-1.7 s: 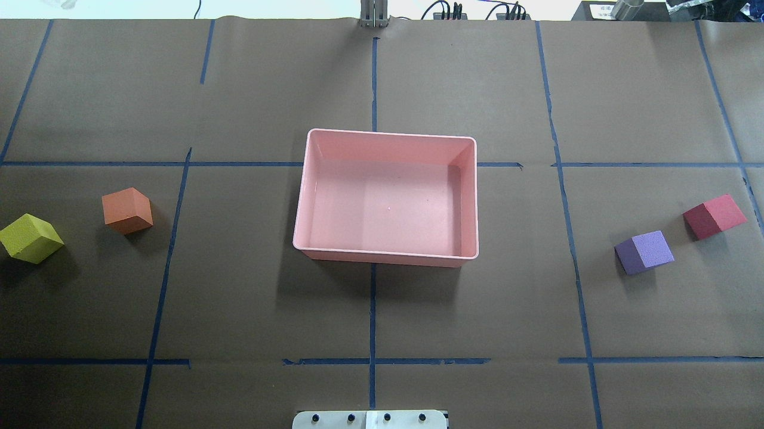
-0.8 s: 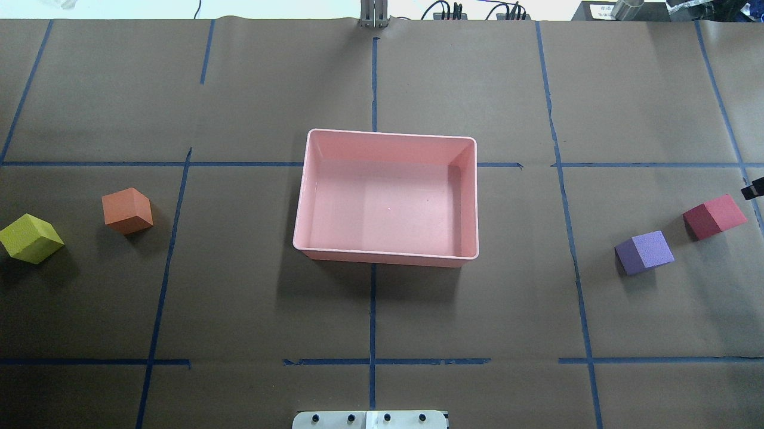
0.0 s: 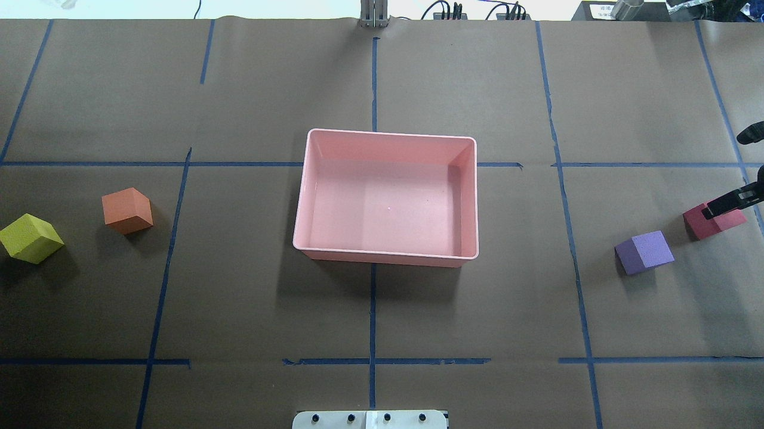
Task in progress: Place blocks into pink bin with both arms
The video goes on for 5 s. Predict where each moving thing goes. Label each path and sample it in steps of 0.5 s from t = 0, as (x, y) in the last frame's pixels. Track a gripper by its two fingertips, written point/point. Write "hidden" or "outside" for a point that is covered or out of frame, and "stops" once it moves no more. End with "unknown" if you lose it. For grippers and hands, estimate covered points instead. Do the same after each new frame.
red block: (714, 217) (714, 217) (706, 213) (663, 193) (586, 161) (473, 172) (426, 178) (413, 182) (399, 186) stops
robot's left gripper: outside outside outside outside outside outside outside outside outside/(10, 164) (26, 182)/(72, 175) (68, 207)/(113, 197)
robot's right gripper: (704, 216)/(741, 204) (696, 230)/(732, 217) (686, 220)/(711, 211) (650, 193)/(675, 189) (565, 156)/(593, 160) (451, 161)/(481, 169) (395, 169)/(439, 183) (425, 149)/(473, 160) (530, 123)/(578, 124) (665, 115)/(708, 105) (744, 132)/outside

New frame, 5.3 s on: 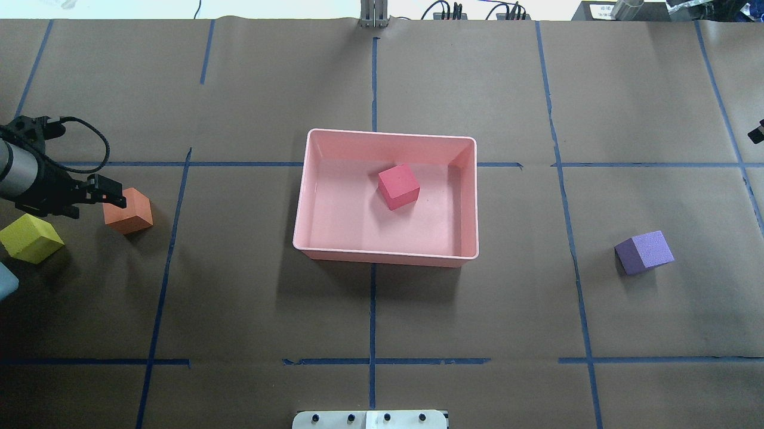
orange block: (127, 210) (127, 210) (129, 209) (131, 209) (144, 197) (233, 153) (332, 174) (327, 220) stops
robot's left gripper: (79, 213)/(123, 204) (96, 219)/(140, 210) (104, 218)/(146, 209) (115, 222)/(143, 217) (140, 203)/(165, 198) (224, 159)/(252, 154) (315, 175)/(347, 168) (315, 182)/(365, 173) (311, 184)/(361, 175) stops
robot's right gripper: (752, 139)/outside (757, 147)/outside (759, 149)/outside (760, 152)/outside (763, 158)/outside outside (761, 164)/outside (698, 185)/(737, 174) (648, 218)/(688, 210) (629, 235)/(669, 227) (628, 258)/(667, 248)

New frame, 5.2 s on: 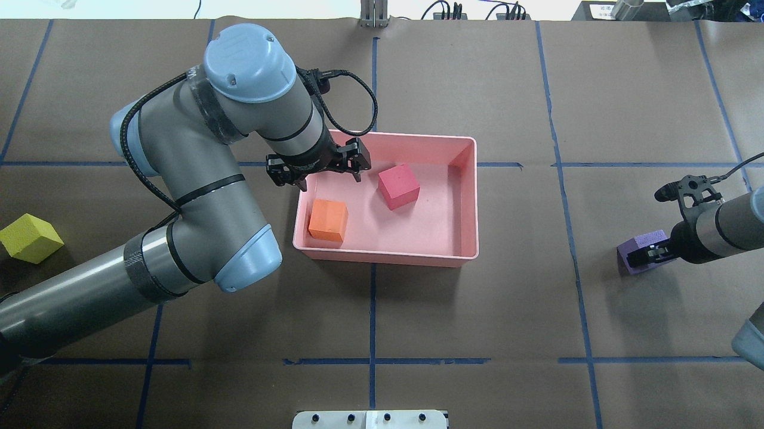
purple block: (646, 251) (624, 230) (602, 209) (513, 191) (469, 205) (448, 236) stops
yellow block: (31, 238) (31, 238) (31, 238) (31, 238) (31, 238) (31, 238) (31, 238) (31, 238) (33, 239) (39, 242) (61, 227)
robot's left gripper: (307, 186)/(356, 177) (302, 184)/(351, 177) (236, 173)/(283, 178) (127, 148)/(171, 164) (46, 150)/(87, 170) (7, 180)/(44, 203) outside/(23, 225) outside/(28, 238) (11, 226)/(39, 251) (20, 237)/(46, 262) (42, 242)/(58, 257)
robot's right gripper: (629, 262)/(663, 253) (622, 259)/(649, 252) (580, 220)/(611, 217) (492, 187)/(526, 192) (430, 184)/(472, 193) (444, 182)/(497, 190) (487, 182)/(541, 184) (499, 185)/(554, 186) (504, 188)/(558, 189) (508, 190)/(562, 191) (520, 183)/(574, 181)

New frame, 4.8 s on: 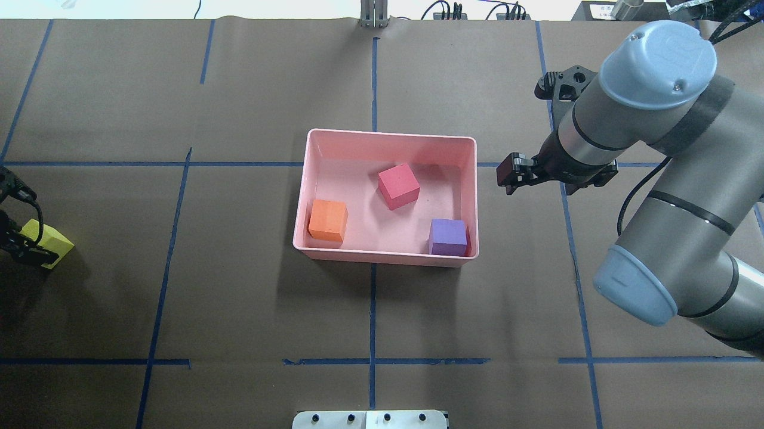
yellow block: (43, 243) (98, 194) (153, 144) (270, 160) (364, 193) (396, 228) (407, 223) stops
robot's left gripper: (36, 243)/(53, 260) (67, 217)/(84, 231) (131, 147)/(156, 157) (255, 157)/(286, 159) (344, 191)/(383, 191) (280, 180)/(332, 187) (132, 120)/(177, 138) outside outside outside outside
robot's right gripper: (510, 189)/(565, 189) (571, 165)/(623, 157) (690, 164)/(738, 148) outside outside outside outside outside stops

